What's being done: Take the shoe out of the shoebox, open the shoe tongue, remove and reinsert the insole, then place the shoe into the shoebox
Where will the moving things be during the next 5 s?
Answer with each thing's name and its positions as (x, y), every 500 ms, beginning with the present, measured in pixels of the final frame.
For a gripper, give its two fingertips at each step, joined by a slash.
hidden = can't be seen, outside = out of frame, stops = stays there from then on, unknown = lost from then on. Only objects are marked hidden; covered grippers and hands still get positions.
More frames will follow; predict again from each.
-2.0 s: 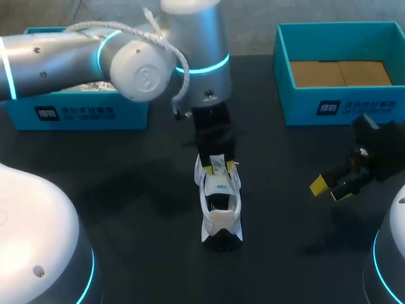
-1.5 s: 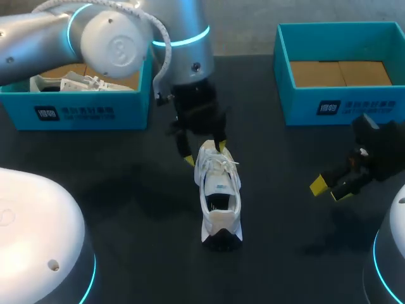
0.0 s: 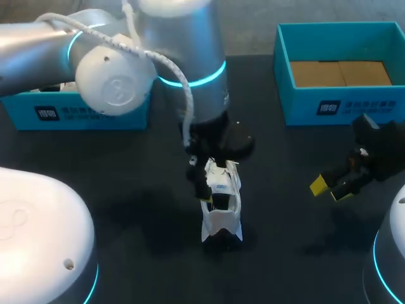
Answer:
white sneaker with beige toe: (218, 194) (218, 194) (218, 194) (218, 194) (218, 194) (218, 194) (217, 189) (208, 173) (194, 144) (166, 95) (124, 49)
robot's left gripper: (221, 168)/(209, 200) (221, 183)/(223, 217) (223, 195)/(229, 229) (219, 204)/(224, 236) (220, 213)/(223, 245) (223, 222)/(224, 246) (222, 234)/(223, 240) (215, 220)/(216, 226) (199, 192)/(199, 198) (166, 138)/(166, 143) (120, 83)/(121, 88)

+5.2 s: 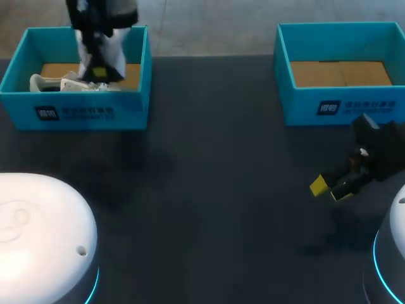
white sneaker with beige toe: (105, 33) (102, 29) (89, 21) (67, 13) (54, 7) (52, 5) (53, 4) (56, 6) (57, 7) (59, 14) (62, 19)
robot's left gripper: (98, 67)/(98, 72) (99, 62)/(99, 67) (82, 51)/(82, 56) (51, 34)/(50, 38) (40, 26)/(39, 29) (39, 23)/(38, 27) (27, 18)/(24, 21) (21, 18)/(16, 20) (21, 14)/(15, 16) (12, 26)/(6, 27) (13, 24)/(7, 24)

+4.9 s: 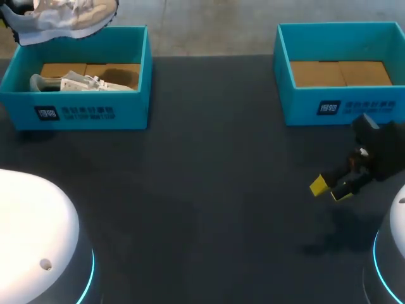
white sneaker with beige toe: (62, 16) (62, 29) (62, 41) (64, 42) (66, 40) (68, 39) (73, 42) (79, 46) (85, 50) (90, 56) (92, 60)
robot's left gripper: (13, 24)/(6, 24) (14, 33)/(9, 33) (14, 43)/(8, 43) (18, 41)/(12, 40) (19, 36)/(13, 36) (21, 39)/(15, 38) (28, 44)/(23, 43) (34, 47)/(28, 46) (39, 50)/(34, 50) (46, 55)/(40, 54) (48, 59)/(42, 59)

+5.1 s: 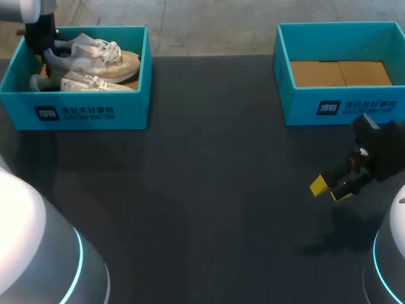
robot's left gripper: (48, 61)/(43, 60) (51, 65)/(46, 64) (51, 66)/(45, 65) (53, 66)/(43, 65) (59, 62)/(35, 60) (59, 50)/(32, 49) (56, 39)/(29, 39) (46, 31)/(17, 32) (37, 34)/(6, 34) (29, 48)/outside (31, 64)/outside

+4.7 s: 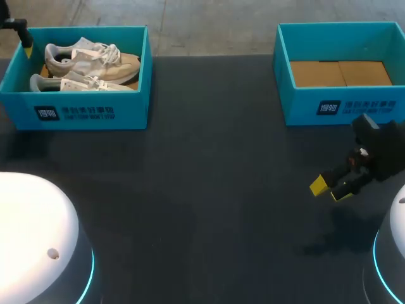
robot's left gripper: (27, 55)/outside (33, 68)/(2, 68) (37, 75)/(7, 74) (44, 77)/(14, 77) (46, 82)/(19, 81) (48, 86)/(23, 85) (49, 90)/(26, 89) (50, 94)/(27, 93) (52, 96)/(29, 96) (53, 98)/(30, 98) (51, 100)/(31, 99)

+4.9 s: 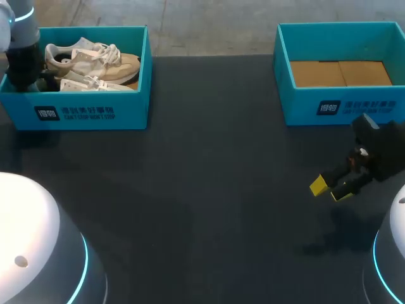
white sneaker with black logo: (83, 96) (85, 95) (87, 92) (82, 80) (78, 69) (71, 58) (63, 45) (56, 38) (51, 34) (60, 46) (60, 50)
robot's left gripper: (52, 100)/(30, 99) (42, 100)/(36, 100) (42, 97)/(36, 96) (35, 84)/(29, 84) (30, 70)/(24, 70) (21, 58)/(15, 58) (12, 45)/(5, 45) outside outside (2, 48)/outside outside

